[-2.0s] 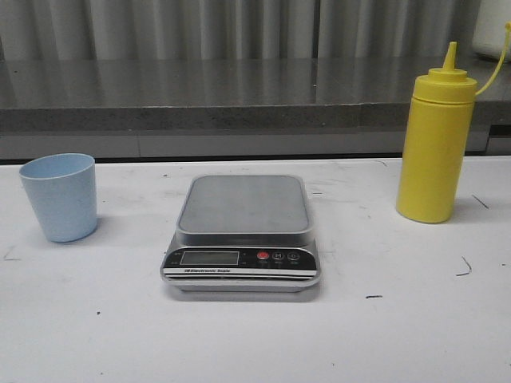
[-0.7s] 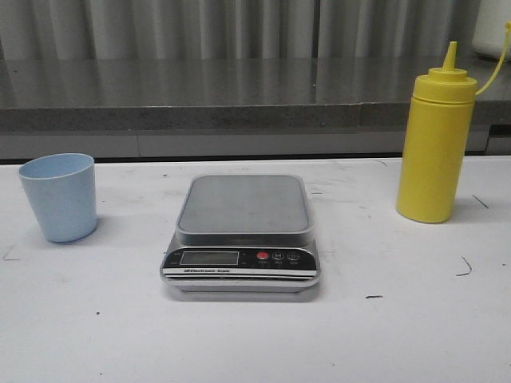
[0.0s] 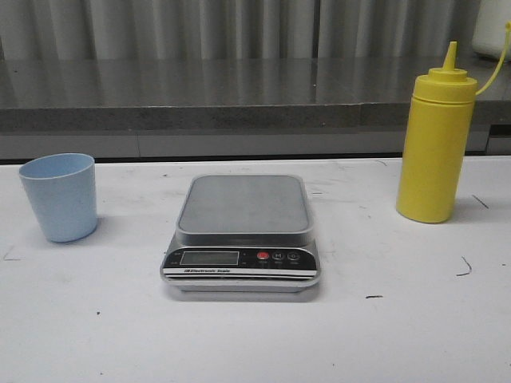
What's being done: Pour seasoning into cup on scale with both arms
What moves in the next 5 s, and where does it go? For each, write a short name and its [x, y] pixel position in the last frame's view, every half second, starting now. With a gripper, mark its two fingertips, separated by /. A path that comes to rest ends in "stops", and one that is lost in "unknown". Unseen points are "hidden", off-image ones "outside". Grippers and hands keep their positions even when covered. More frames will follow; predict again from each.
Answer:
light blue cup: [61, 197] [61, 197] [61, 197] [61, 197] [61, 197] [62, 197] [68, 191] [123, 167] [188, 139] [231, 132] [236, 150]
robot's left gripper: outside outside outside outside [12, 185]/[58, 187] [43, 212]/[77, 214] [58, 214]/[62, 214] [75, 149]/[77, 149] [168, 114]/[169, 115] [222, 159]/[224, 160] [226, 166]/[228, 166]

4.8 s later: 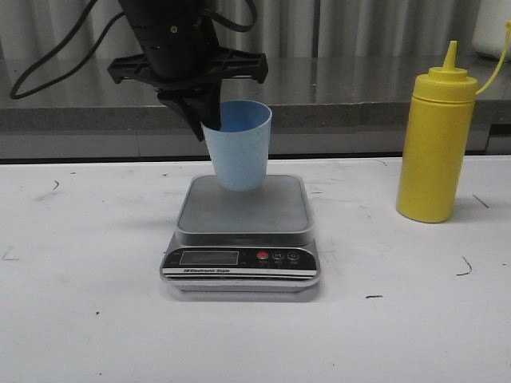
light blue cup: [238, 145] [233, 156] stops
robot's left gripper: [228, 162]/[230, 162] [224, 174]/[226, 174] [211, 171]/[240, 174] [195, 112]/[230, 117] [58, 67]/[98, 75] outside outside outside stops
robot's right gripper: outside outside outside outside outside outside outside outside outside outside [461, 262]/outside

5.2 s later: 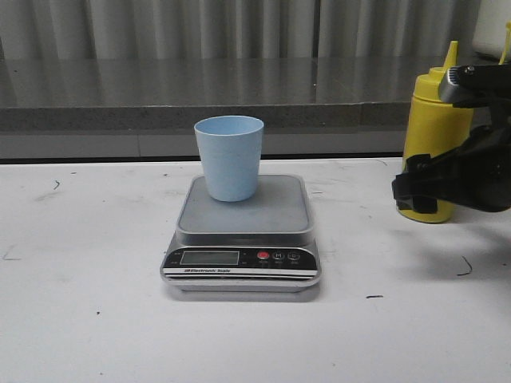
yellow squeeze bottle: [435, 144] [435, 141] [435, 139] [434, 137] [387, 76] [360, 45] [336, 41] [329, 34] [336, 39] [375, 59] [414, 79]
robot's right gripper: [447, 247]/[504, 244] [442, 214]/[497, 214] [439, 197]/[489, 198] [433, 198]/[474, 197] [425, 151]/[453, 120] [380, 142]/[379, 99] [380, 126]/[362, 87] [376, 106]/[354, 68] [373, 124]/[364, 83] [416, 107]/[450, 72] [486, 149]/outside

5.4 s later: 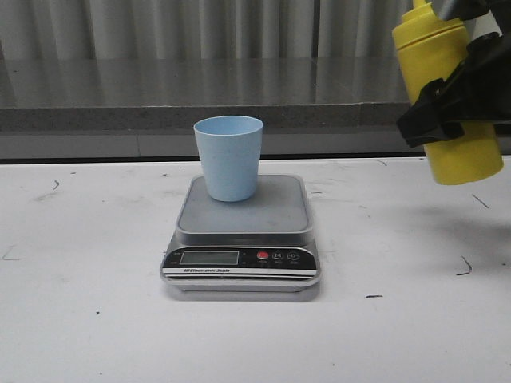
yellow squeeze bottle: [446, 96] [430, 121] [432, 138] [437, 144] [440, 145] stops
robot's right gripper: [447, 177]/[482, 163] [428, 192]/[464, 183] [430, 204]/[466, 196] [429, 208]/[476, 200] [455, 235]/[508, 227] outside outside outside outside outside outside

